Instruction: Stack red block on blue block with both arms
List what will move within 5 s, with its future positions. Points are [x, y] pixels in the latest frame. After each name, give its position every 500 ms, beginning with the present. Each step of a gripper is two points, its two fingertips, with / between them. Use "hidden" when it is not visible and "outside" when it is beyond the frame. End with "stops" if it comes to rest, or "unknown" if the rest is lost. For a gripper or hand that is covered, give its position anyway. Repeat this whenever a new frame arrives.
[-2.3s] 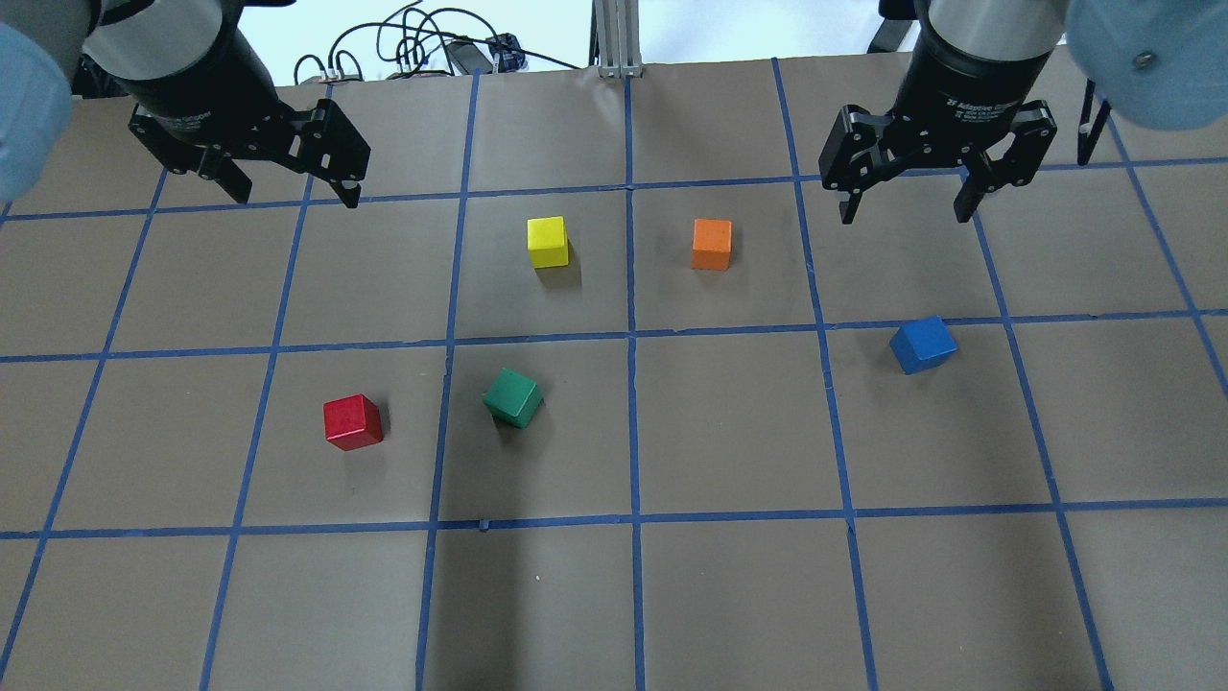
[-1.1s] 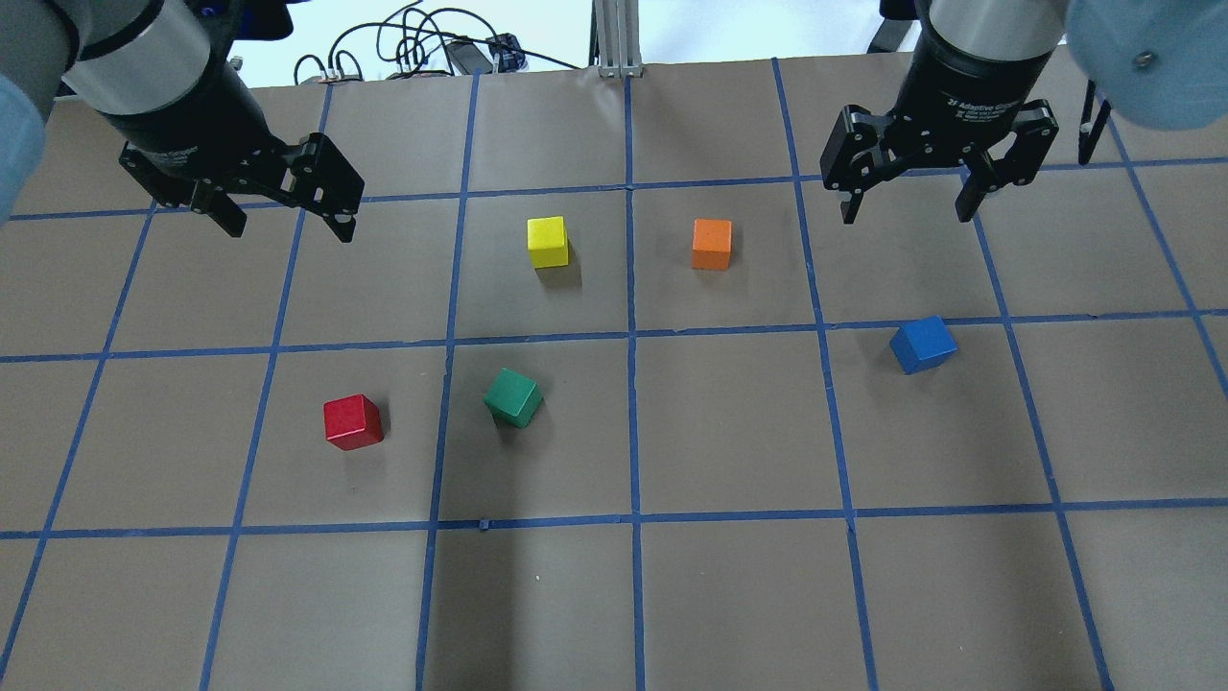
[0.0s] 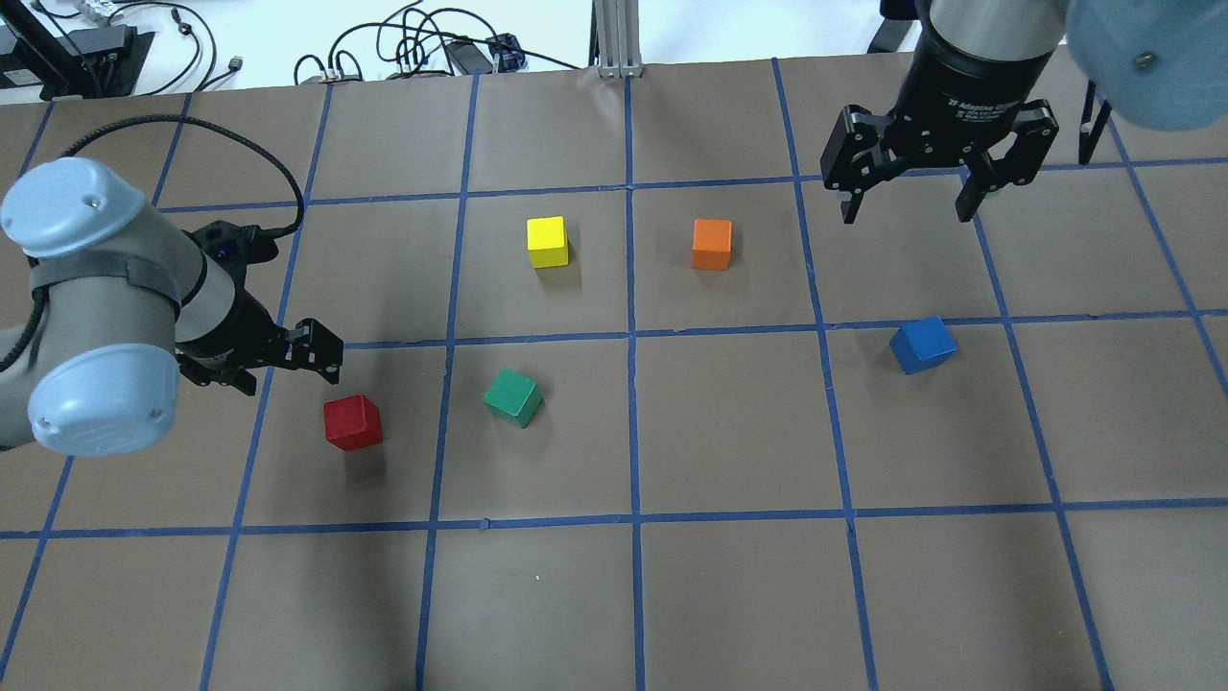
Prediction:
red block: [353, 422] [353, 422] [353, 422] [375, 381] [508, 316] [600, 312] [641, 326] stops
robot's left gripper: [262, 394]/[338, 383] [308, 421]/[376, 407] [328, 430]/[375, 421] [355, 381]/[396, 377] [487, 299]/[528, 296] [592, 313]/[633, 312] [621, 330]/[660, 330] [602, 302]/[667, 302] [522, 222]/[596, 221] [355, 183]/[440, 186] [275, 196]/[371, 197]
robot's right gripper: [851, 216]/[956, 214] [855, 216]/[961, 214] [856, 216]/[962, 213] [856, 216]/[962, 213] [857, 216]/[963, 213] [866, 215]/[973, 210] [872, 211]/[979, 206] [881, 211]/[987, 207] [875, 207]/[981, 205] [830, 177]/[923, 178] [724, 199]/[804, 199]

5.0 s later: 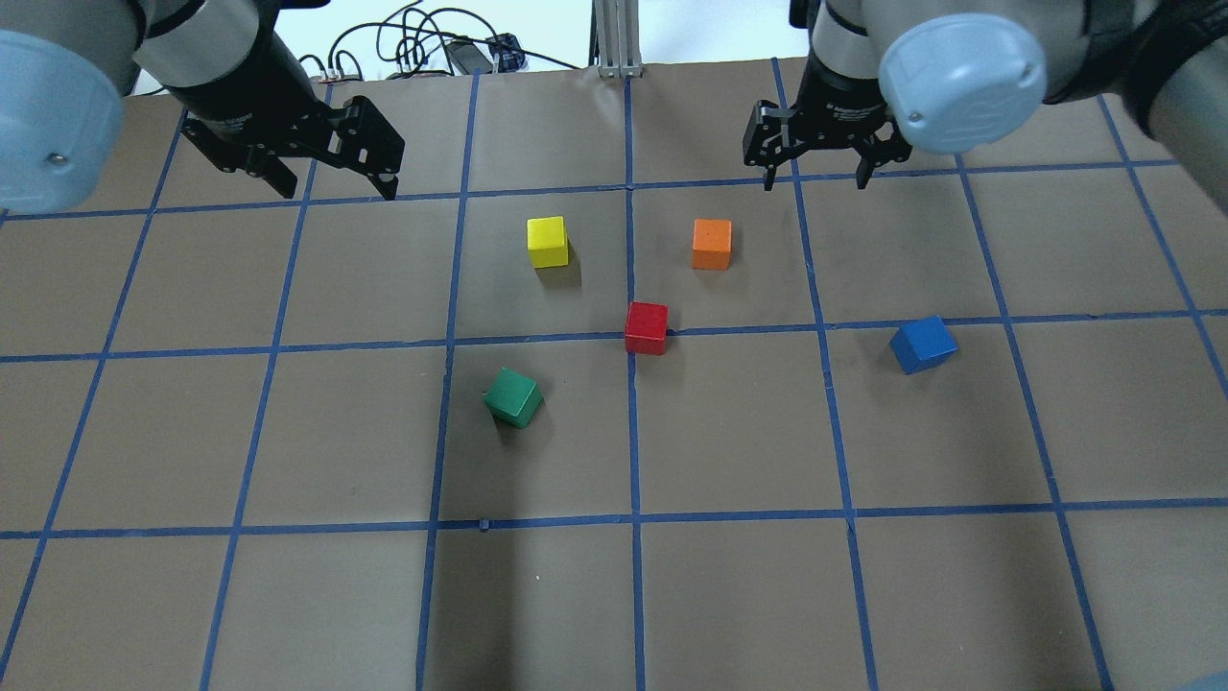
red block: [647, 328] [647, 328] [647, 328] [648, 328] [649, 327] [650, 326] [672, 288] [750, 247] [854, 270] [939, 295] [939, 309]
robot's left gripper: [277, 196]/[373, 197] [267, 218]/[365, 219] [267, 230]/[368, 230] [248, 217]/[351, 219] [254, 204]/[356, 205] [257, 203]/[359, 205] [259, 206]/[361, 208] [258, 201]/[360, 203] stops
robot's right gripper: [732, 195]/[814, 195] [660, 249]/[734, 247] [638, 278]/[708, 274] [620, 295]/[688, 294] [621, 322]/[687, 323] [631, 329]/[672, 332] [651, 287]/[692, 290] [744, 243]/[789, 248] [865, 257]/[910, 254] [914, 299]/[955, 289] [915, 313]/[955, 302]

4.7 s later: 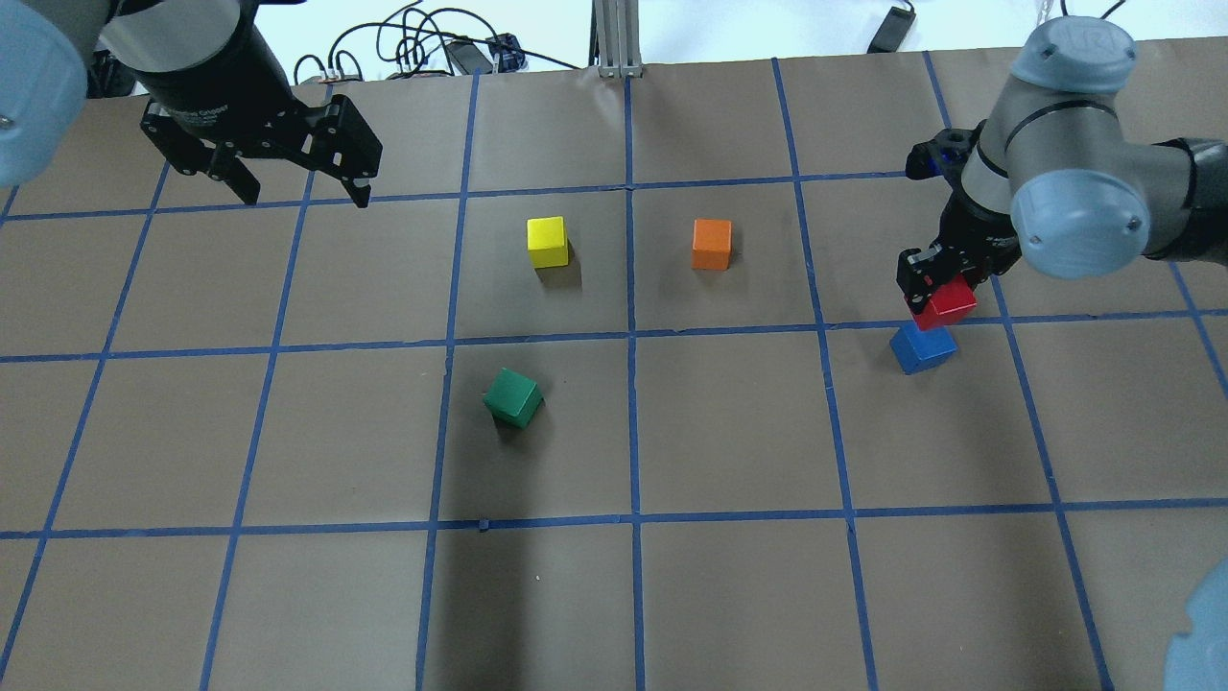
robot's left gripper: [259, 197]/[361, 198] [259, 196]/[361, 198] [270, 201]/[372, 205] [284, 198]/[384, 203] stops
robot's right gripper: [917, 305]/[958, 294] [915, 317]/[954, 306] [914, 330]/[953, 319] [915, 332]/[954, 321] [916, 327]/[954, 316] [915, 327]/[955, 315] [913, 327]/[980, 309] [950, 296]/[1026, 273] [965, 250]/[1056, 228] [917, 234]/[1018, 220] [873, 234]/[976, 234]

